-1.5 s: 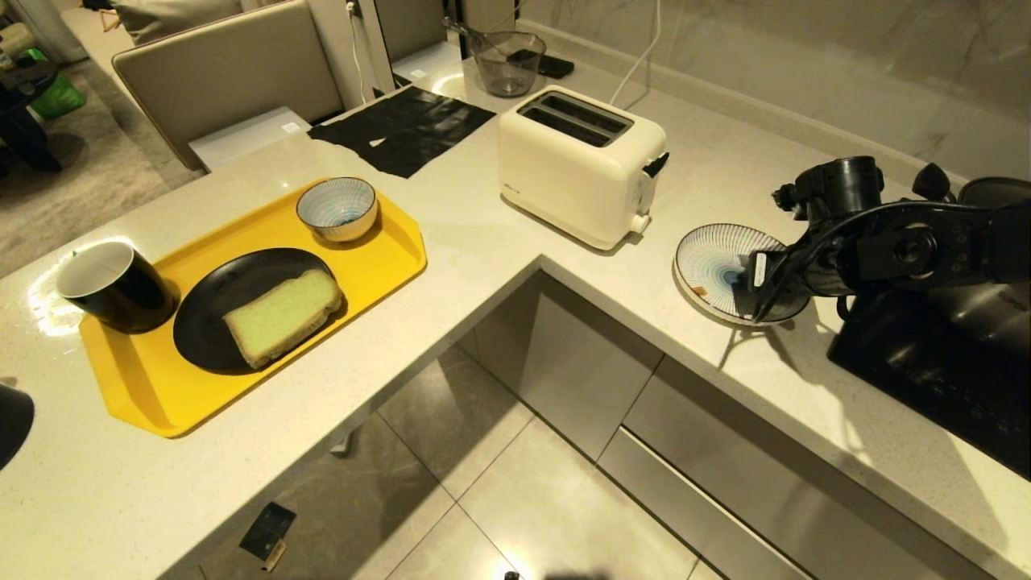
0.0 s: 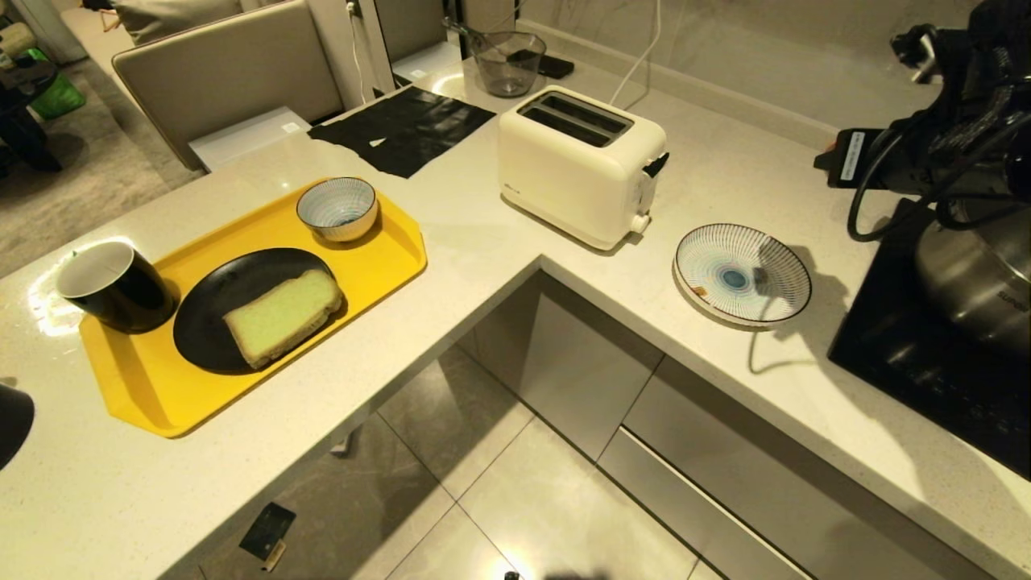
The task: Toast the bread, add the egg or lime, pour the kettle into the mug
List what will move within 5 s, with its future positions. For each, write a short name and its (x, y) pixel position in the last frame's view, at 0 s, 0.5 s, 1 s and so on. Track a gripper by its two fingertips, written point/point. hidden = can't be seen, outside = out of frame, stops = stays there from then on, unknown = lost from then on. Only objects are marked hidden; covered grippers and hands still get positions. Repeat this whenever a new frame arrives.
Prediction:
brown egg: (843, 160) (886, 128) (930, 96) (961, 71) (943, 73) (922, 70) (896, 57) (879, 60) (881, 64) (891, 67) (895, 69)
robot's right gripper: (818, 159)/(855, 161) (874, 99)/(918, 99) (912, 92)/(960, 90) (920, 70)/(969, 69) (908, 76)/(956, 73) (879, 74)/(928, 71) (854, 60)/(902, 57) (850, 63)/(898, 60) (848, 66)/(896, 64) stops

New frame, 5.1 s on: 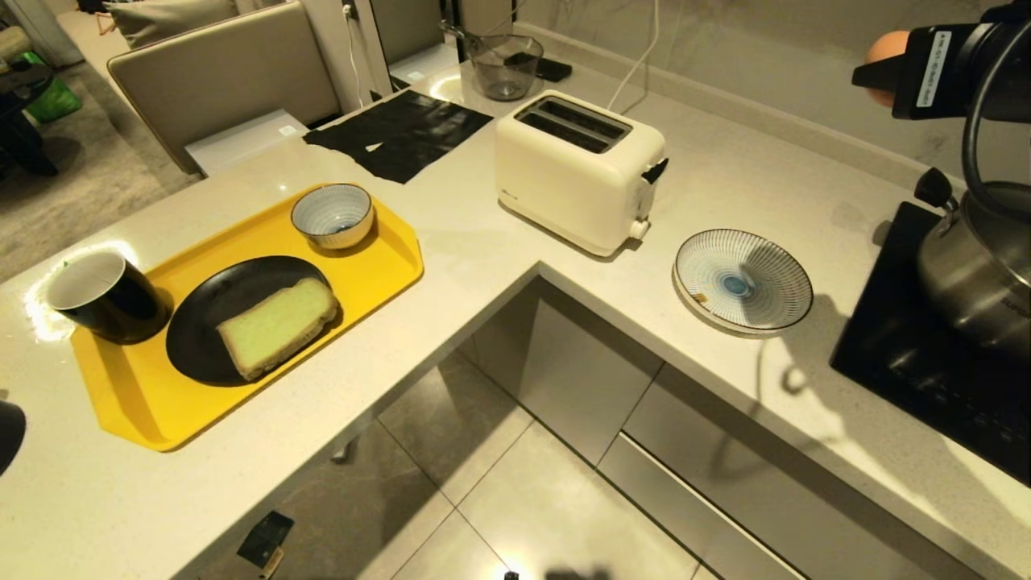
brown egg: (894, 69) (898, 66) (901, 64) (910, 65) (921, 69) (928, 72) (927, 74) (927, 76) (918, 85) (901, 101) (888, 111)
robot's right gripper: (855, 72)/(903, 69) (861, 67)/(910, 64) (862, 65)/(910, 63) (866, 63)/(915, 61) (885, 67)/(935, 61) (884, 81)/(932, 73) (881, 83)/(929, 75) (881, 82)/(929, 75) (877, 91)/(924, 84) (861, 105)/(907, 97) (848, 118)/(893, 110)

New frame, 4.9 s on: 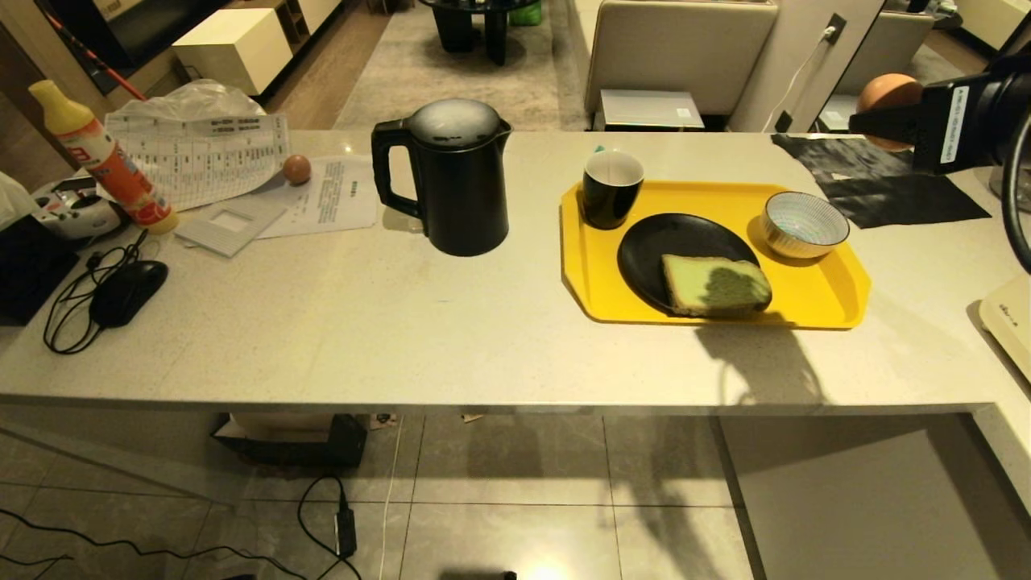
brown egg: (891, 111) (880, 111) (869, 110) (859, 110) (855, 112) (851, 115) (846, 118) (815, 116) (779, 128) (757, 147) (768, 168)
robot's right gripper: (851, 115)/(896, 106) (835, 125)/(879, 116) (826, 109)/(869, 101) (821, 113)/(864, 105) (818, 115)/(861, 107) (816, 116)/(859, 108) (814, 118)/(857, 110) (785, 113)/(825, 105) (725, 136)/(762, 129) (724, 151)/(756, 136) (754, 173)/(784, 157)

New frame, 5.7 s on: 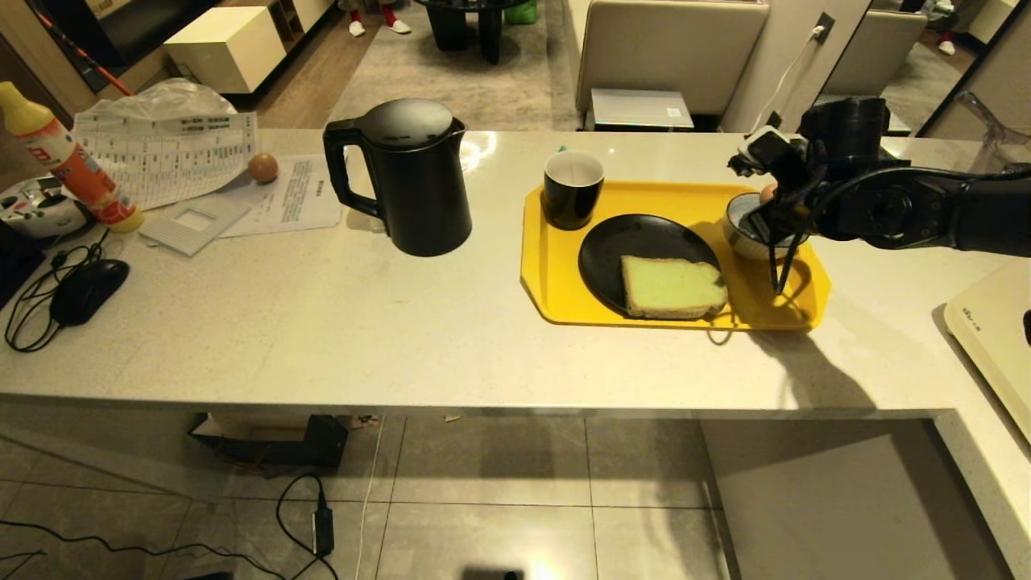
brown egg: (775, 203) (771, 209) (768, 216) (765, 223) (765, 232) (764, 238) stops
robot's right gripper: (763, 206)/(791, 190) (756, 220)/(781, 204) (755, 221)/(780, 204) (752, 225)/(785, 203) (745, 224)/(798, 191) (747, 198)/(814, 162) (775, 158)/(828, 138) (832, 114)/(833, 114) (918, 123)/(920, 123) outside outside

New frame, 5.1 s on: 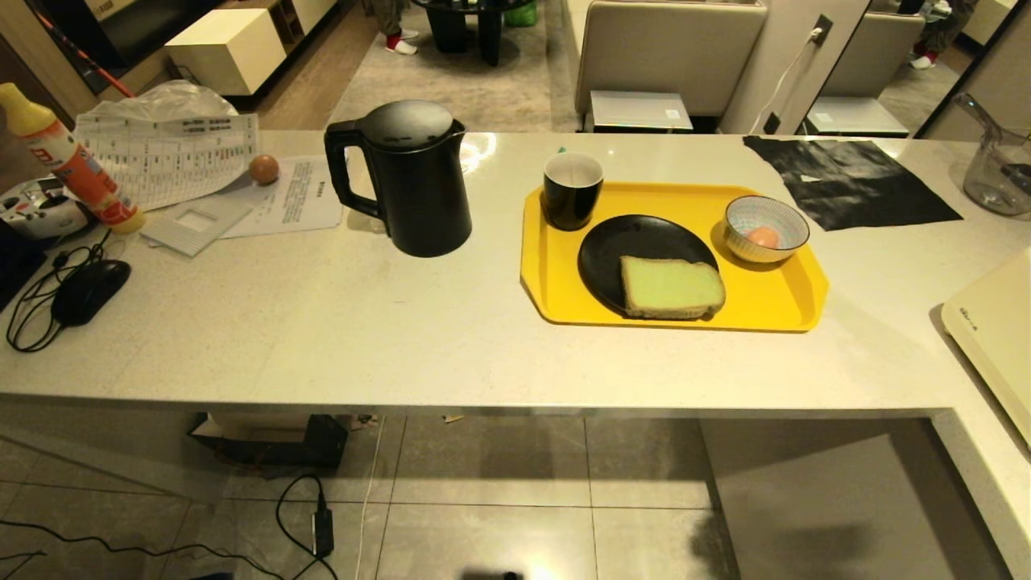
brown egg: (762, 240) (760, 242) (759, 242) (759, 242) (759, 242) (759, 242) (759, 242) (761, 247) (779, 278) (796, 306) (795, 306)

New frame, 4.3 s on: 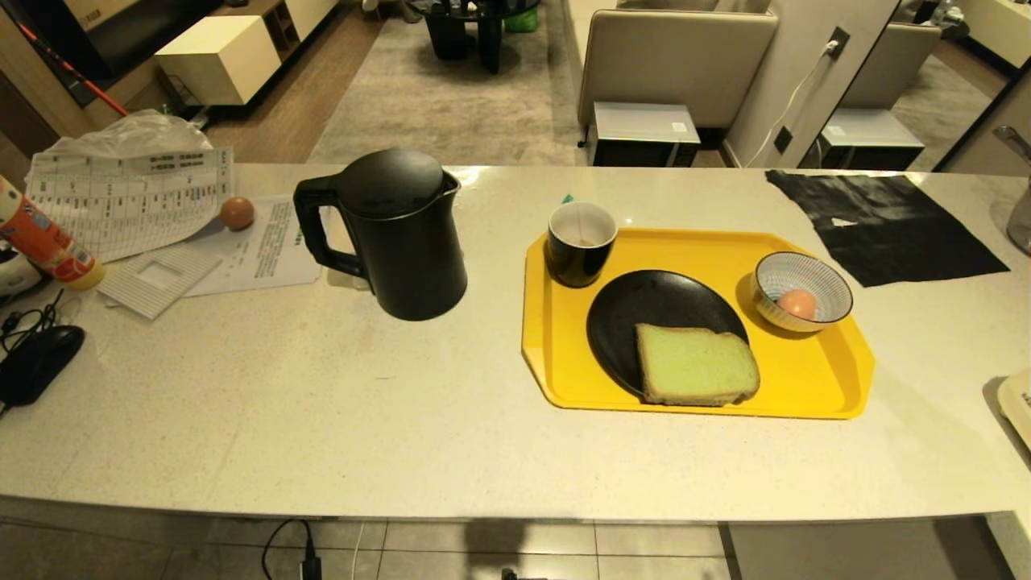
robot's left gripper: outside outside outside outside outside outside (109, 448)/(112, 448) (174, 392)/(175, 392) (171, 385)/(172, 385) (173, 350)/(177, 350) (174, 310)/(227, 316)

